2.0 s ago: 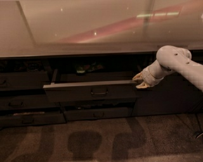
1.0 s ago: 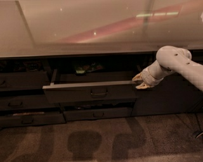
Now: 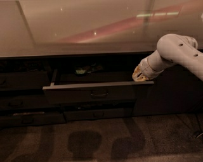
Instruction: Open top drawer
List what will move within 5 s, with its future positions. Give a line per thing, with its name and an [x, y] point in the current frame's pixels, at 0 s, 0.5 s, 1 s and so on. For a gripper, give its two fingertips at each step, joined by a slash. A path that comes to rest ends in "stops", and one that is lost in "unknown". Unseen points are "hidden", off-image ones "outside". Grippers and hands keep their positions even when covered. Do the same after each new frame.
dark gray drawer: [98, 79] [98, 79] [98, 79] [98, 80] [98, 81] [98, 82] [99, 84] [99, 86] [99, 88] stops
green chip bag: [89, 67] [89, 67] [89, 67] [89, 68] [89, 69] [89, 70] [89, 72] [89, 74] [89, 76] stops
robot gripper: [133, 78]/[135, 80] [133, 75]/[135, 78] [134, 73]/[136, 75] [134, 75]/[136, 77] [134, 80]/[135, 82] [134, 81]/[136, 84] [134, 83]/[136, 86] [136, 87]/[137, 89] [137, 90]/[139, 93] [138, 93]/[140, 95] [139, 93]/[140, 95]

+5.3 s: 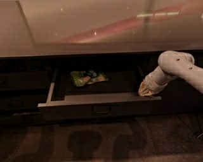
dark gray drawer: [99, 90] [100, 93] [100, 94] [100, 94] [100, 95] [100, 96] [100, 99] [100, 102] [100, 104] [101, 113] [101, 116]
green chip bag: [89, 78] [89, 81] [89, 82] [89, 82] [88, 83] [88, 83] [89, 86] [89, 89] [88, 92] [89, 102] [89, 105]
robot gripper: [139, 93]/[141, 96] [133, 83]/[143, 100] [131, 80]/[144, 102] [129, 79]/[144, 102] [128, 79]/[145, 103] [129, 81]/[146, 104] [129, 83]/[147, 109] [128, 86]/[148, 114] [128, 93]/[148, 119] [128, 104]/[151, 133] [128, 108]/[152, 138]

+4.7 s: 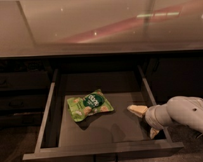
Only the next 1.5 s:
robot gripper: [128, 108]/[152, 138] [129, 106]/[153, 137] [132, 101]/[156, 134] [134, 97]/[158, 132]

